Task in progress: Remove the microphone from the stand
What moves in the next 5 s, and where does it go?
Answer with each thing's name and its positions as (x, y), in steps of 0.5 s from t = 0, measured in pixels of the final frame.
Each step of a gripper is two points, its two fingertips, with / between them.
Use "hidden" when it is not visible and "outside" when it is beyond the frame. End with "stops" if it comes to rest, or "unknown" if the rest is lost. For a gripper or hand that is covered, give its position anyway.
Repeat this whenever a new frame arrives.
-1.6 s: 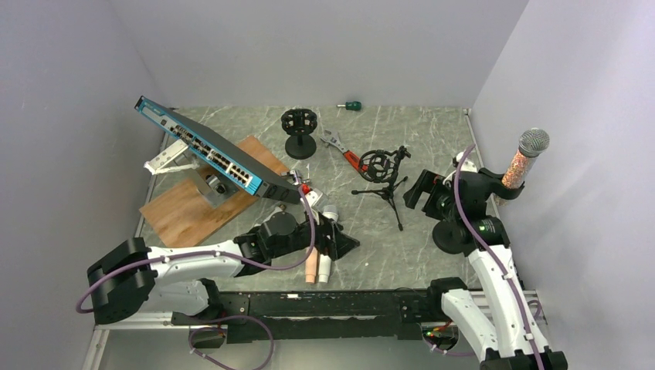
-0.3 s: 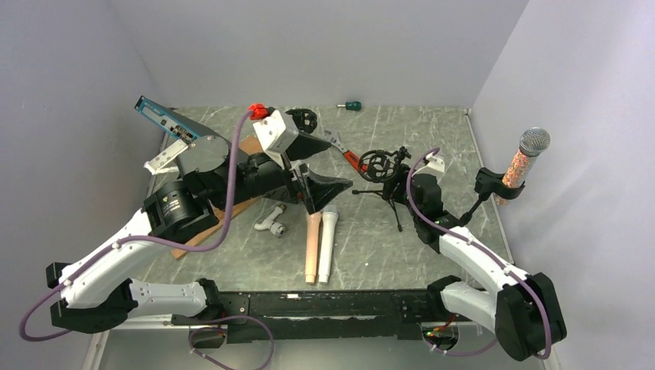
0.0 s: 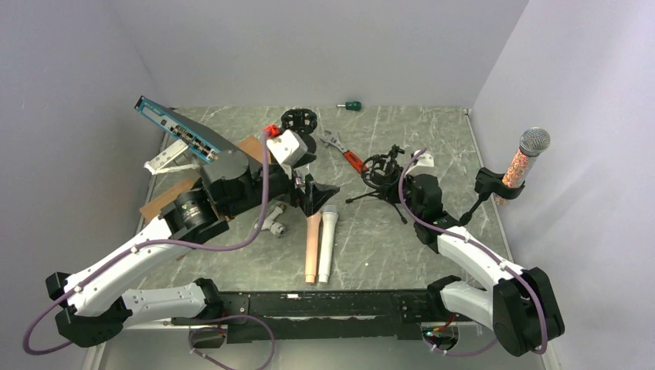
robot's left gripper: (317, 158)/(339, 188) (318, 164)/(341, 196) (317, 163)/(341, 193) (325, 168)/(348, 198) (328, 172)/(351, 202) (328, 172)/(351, 202) (328, 172)/(351, 201) (330, 173)/(353, 202) (332, 176)/(354, 206) stops
robot's right gripper: (380, 180)/(387, 181) (361, 196)/(376, 193) (366, 198)/(383, 203) (374, 188)/(383, 194) (372, 183)/(377, 186) (372, 182)/(374, 182) (371, 178)/(374, 178) (367, 184)/(379, 183) (376, 183)/(387, 189) (370, 172)/(375, 179) (368, 176)/(370, 179)

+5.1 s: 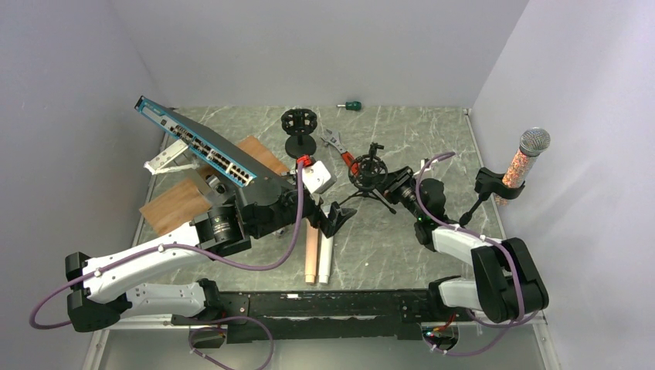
black tripod stand with shock mount: (367, 178) (364, 176) (360, 175) (361, 175) (361, 175) (361, 172) (360, 163) (357, 162) (356, 163) (356, 161) (364, 162)
robot's right gripper: (368, 176)/(370, 178) (359, 172)/(363, 174) (359, 172)/(364, 171) (358, 174)/(367, 174) (367, 179)/(379, 184) (356, 173)/(361, 179) (358, 175)/(358, 175) (369, 174)/(373, 176) (355, 172)/(362, 178) (353, 158)/(356, 161) (357, 159)/(360, 161)

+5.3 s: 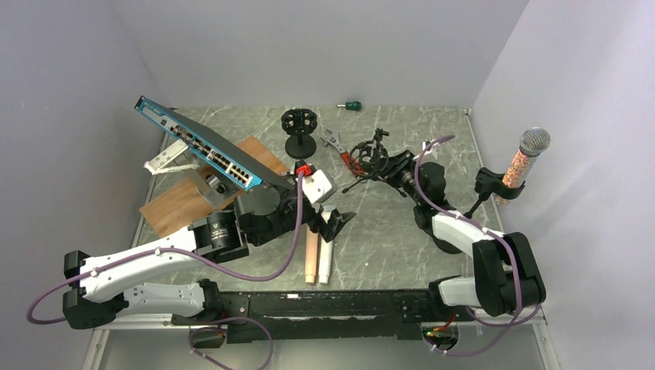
black tripod stand with shock mount: (372, 163) (376, 172) (376, 174) (376, 174) (376, 174) (375, 178) (375, 184) (375, 184) (375, 183) (378, 180) (386, 171)
robot's right gripper: (372, 160)/(375, 162) (376, 168)/(380, 170) (378, 172)/(387, 174) (388, 180)/(408, 186) (394, 124)/(419, 131) (384, 151)/(403, 155) (386, 141)/(408, 146) (392, 193)/(412, 196) (385, 202)/(401, 205) (388, 196)/(396, 199) (395, 193)/(401, 196)

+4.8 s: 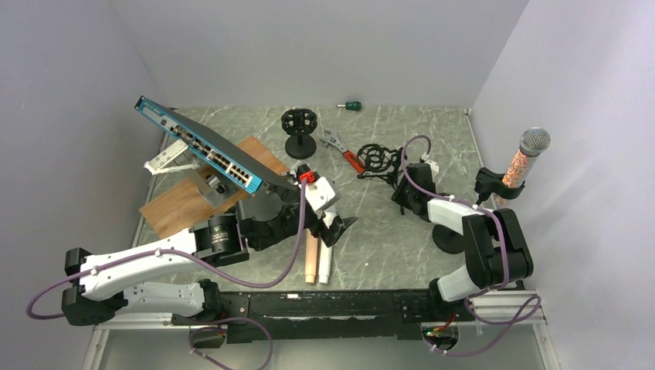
glittery microphone with silver head: (524, 165) (524, 165) (524, 165) (524, 165) (524, 165) (524, 165) hidden hidden (521, 163) (472, 155) (426, 150)
black round-base microphone stand with clip: (475, 212) (475, 212) (475, 212) (475, 212) (475, 212) (475, 212) (475, 212) (475, 212) (475, 212) (427, 209) (384, 212)
black tripod stand with shock mount: (385, 175) (388, 162) (393, 145) (395, 137) stops
red-handled adjustable wrench: (344, 152) (349, 148) (351, 141) stops
robot's right gripper: (395, 195)/(401, 198) (395, 185)/(399, 187) (393, 165)/(399, 168) (390, 168)/(412, 175) (389, 168)/(420, 164) (452, 153)/(489, 162) (500, 158)/(542, 180) (505, 152)/(545, 172) (512, 154)/(533, 164) (464, 150)/(480, 153) (406, 153)/(419, 152)

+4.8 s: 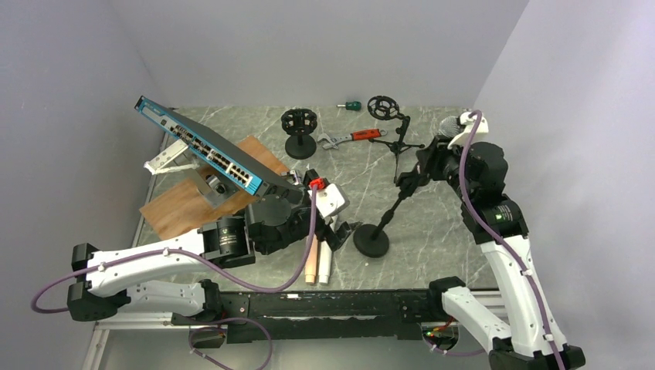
glittery microphone with silver head: (436, 152) (405, 146) (401, 140) (404, 136) (408, 131) (449, 125) (476, 139) (443, 170) (398, 195) (391, 205) (389, 210)
black round-base microphone stand with clip: (390, 213) (372, 212) (371, 210) (374, 207) (376, 205) (369, 187) (356, 158) (344, 132) (347, 135) stops
robot's left gripper: (341, 188)/(361, 221) (348, 196)/(369, 227) (359, 168)/(385, 189) (376, 166)/(397, 183) (383, 171)/(392, 179) (376, 167)/(389, 179) (361, 126)/(375, 138) (341, 107)/(356, 115) stops
robot's right gripper: (419, 151)/(433, 151) (385, 147)/(398, 145) (393, 144)/(407, 142) (393, 144)/(407, 142) (396, 135)/(411, 133) (459, 74)/(479, 77) (461, 135)/(478, 138) (437, 158)/(453, 160) (387, 194)/(399, 195) (381, 201)/(393, 202) (381, 202)/(393, 203)

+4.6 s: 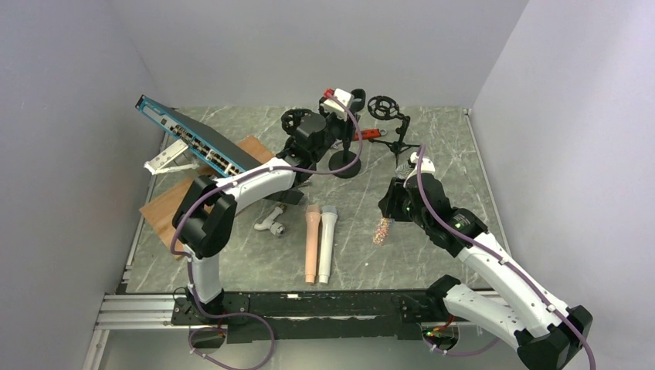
glittery microphone with silver head: (391, 207) (388, 212) (384, 216) (375, 226) (362, 237) (356, 241) (352, 244) stops
black round-base microphone stand with clip: (347, 134) (346, 138) (345, 141) (344, 145) stops
robot's left gripper: (343, 109)/(358, 116) (345, 111)/(360, 119) (340, 131)/(355, 138) (335, 134)/(361, 145) (331, 123)/(359, 134) (291, 121)/(321, 142) (280, 123)/(311, 145) (279, 130)/(311, 153) (286, 135)/(318, 160) (185, 166)/(207, 189) (186, 194)/(199, 222)
robot's right gripper: (381, 203)/(393, 204) (381, 203)/(393, 204) (375, 210)/(387, 210) (365, 215)/(376, 215) (348, 236)/(357, 237) (344, 243)/(353, 245) (341, 243)/(350, 246) (341, 243)/(355, 246) (344, 218)/(368, 221) (398, 194)/(428, 197) (451, 201)/(477, 203)

